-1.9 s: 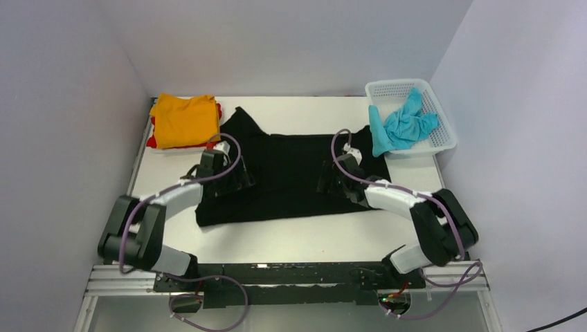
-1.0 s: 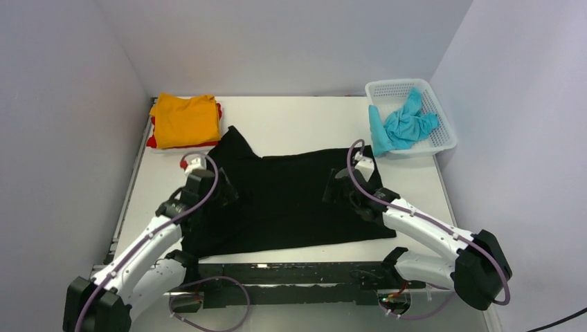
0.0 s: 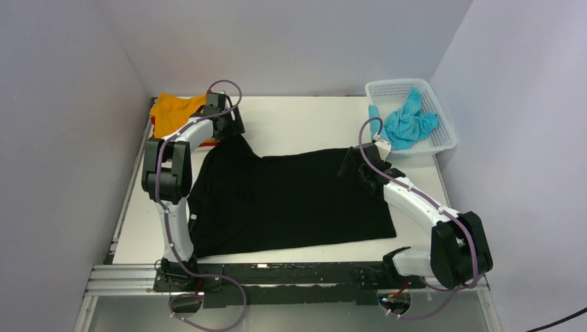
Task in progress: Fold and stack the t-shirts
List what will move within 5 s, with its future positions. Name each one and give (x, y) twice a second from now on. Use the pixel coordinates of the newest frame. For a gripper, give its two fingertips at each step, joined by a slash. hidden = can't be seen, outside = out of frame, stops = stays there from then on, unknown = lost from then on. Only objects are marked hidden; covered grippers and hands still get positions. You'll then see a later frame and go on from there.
black t-shirt: (282, 199) (282, 199) (282, 199) (282, 199) (282, 199) (284, 200) (285, 201) (287, 203) (290, 205) (292, 209) (291, 211)
robot's left gripper: (225, 137)/(243, 132) (228, 134)/(243, 129) (232, 136)/(240, 133) (235, 134)/(235, 134) (233, 127)/(233, 127) (231, 144)/(231, 144) (227, 153)/(227, 153) (223, 166)/(223, 166) (220, 181)/(220, 181) (216, 197)/(216, 197) (219, 221)/(219, 221)
robot's right gripper: (344, 171)/(368, 181) (344, 172)/(367, 182) (344, 171)/(367, 181) (347, 167)/(370, 178) (346, 141)/(367, 150) (350, 146)/(368, 153) (358, 153)/(367, 156) (364, 155)/(364, 155) (364, 151)/(365, 151) (367, 152)/(368, 152) (369, 160)/(370, 161)

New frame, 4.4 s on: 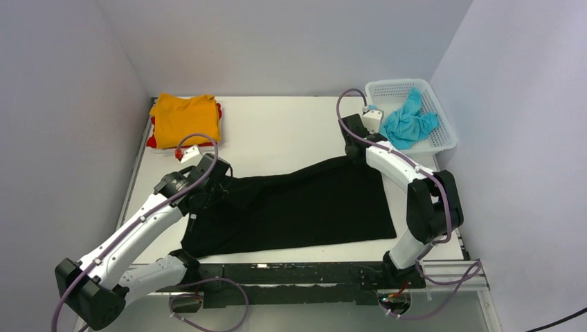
black t-shirt: (293, 208) (292, 211) (288, 214) (287, 215) (289, 209) (301, 195) (302, 181) (288, 180) stops
robot's left gripper: (216, 195)/(216, 195) (218, 217)/(218, 217) (230, 236)/(231, 235) (222, 228)/(248, 223) (228, 208)/(251, 200) (255, 173)/(275, 162) (301, 121)/(315, 111) (289, 114)/(300, 100) (283, 107)/(298, 96) (263, 200)/(285, 199) (249, 253)/(268, 251)
robot's right gripper: (367, 152)/(368, 152) (369, 158)/(370, 159) (370, 174)/(372, 175) (372, 177)/(397, 187) (335, 177)/(360, 183) (330, 195)/(354, 198) (295, 221)/(314, 218) (288, 235)/(306, 228) (305, 217)/(327, 214) (317, 225)/(340, 227) (322, 238)/(337, 240)

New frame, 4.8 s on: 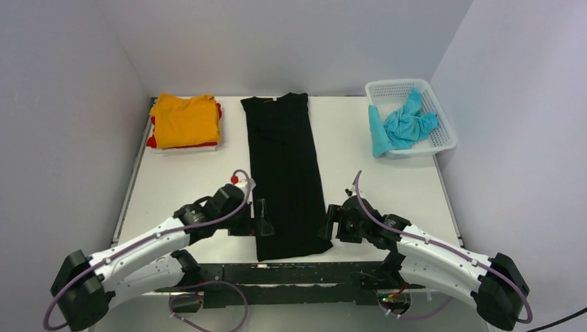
black t-shirt: (285, 176) (285, 176) (285, 176) (284, 173) (282, 163) (282, 151) (282, 147) stops
robot's left gripper: (252, 232)/(273, 231) (256, 258)/(270, 256) (264, 257)/(264, 257) (260, 255)/(260, 255) (262, 210)/(262, 210) (256, 170)/(256, 170) (253, 156)/(253, 156) (255, 153)/(255, 153) (242, 152)/(262, 145) (240, 186)/(260, 180) (246, 195)/(259, 189)
robot's right gripper: (319, 233)/(339, 236) (323, 239)/(336, 241) (324, 243)/(327, 244) (322, 249)/(322, 249) (311, 205)/(312, 205) (309, 160)/(310, 160) (310, 149)/(311, 149) (309, 147)/(310, 148) (298, 138)/(320, 140) (305, 168)/(325, 172) (307, 184)/(326, 190)

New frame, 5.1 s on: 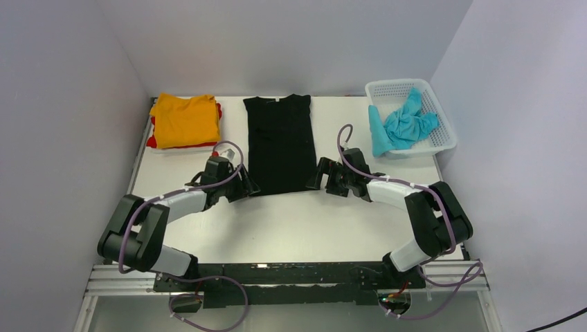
black t-shirt: (282, 145) (282, 145) (280, 151) (280, 172) (281, 175) (280, 166) (280, 161) stops
robot's left gripper: (247, 194)/(259, 189) (253, 192)/(253, 192) (256, 194)/(256, 194) (249, 220)/(249, 220) (246, 213)/(246, 213) (239, 165)/(239, 165) (239, 140)/(239, 140) (243, 131)/(243, 131) (238, 135)/(246, 132) (240, 136)/(259, 128) (238, 158)/(258, 152)
robot's right gripper: (307, 184)/(326, 190) (312, 188)/(319, 191) (314, 192)/(314, 192) (309, 221)/(310, 221) (309, 213)/(310, 213) (318, 168)/(319, 168) (317, 144)/(318, 145) (316, 142)/(316, 142) (310, 139)/(318, 142) (304, 135)/(323, 142) (322, 145)/(344, 151)

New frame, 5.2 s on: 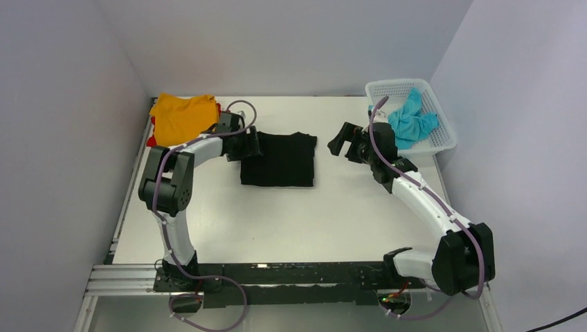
black t-shirt: (279, 160) (286, 160) (270, 150) (247, 132) (220, 115) (203, 108) (196, 112) (192, 114) (189, 114) stops
robot's left gripper: (244, 159)/(262, 154) (264, 156)/(266, 156) (249, 139)/(250, 139) (223, 107)/(223, 107) (210, 86)/(211, 86) (195, 79)/(196, 79) (182, 89)/(183, 89) (169, 100)/(170, 100) (150, 106)/(175, 107) (123, 99)/(149, 94) (150, 96)/(177, 89)
robot's right gripper: (329, 144)/(352, 150) (337, 150)/(361, 155) (340, 151)/(364, 156) (344, 151)/(370, 155) stops

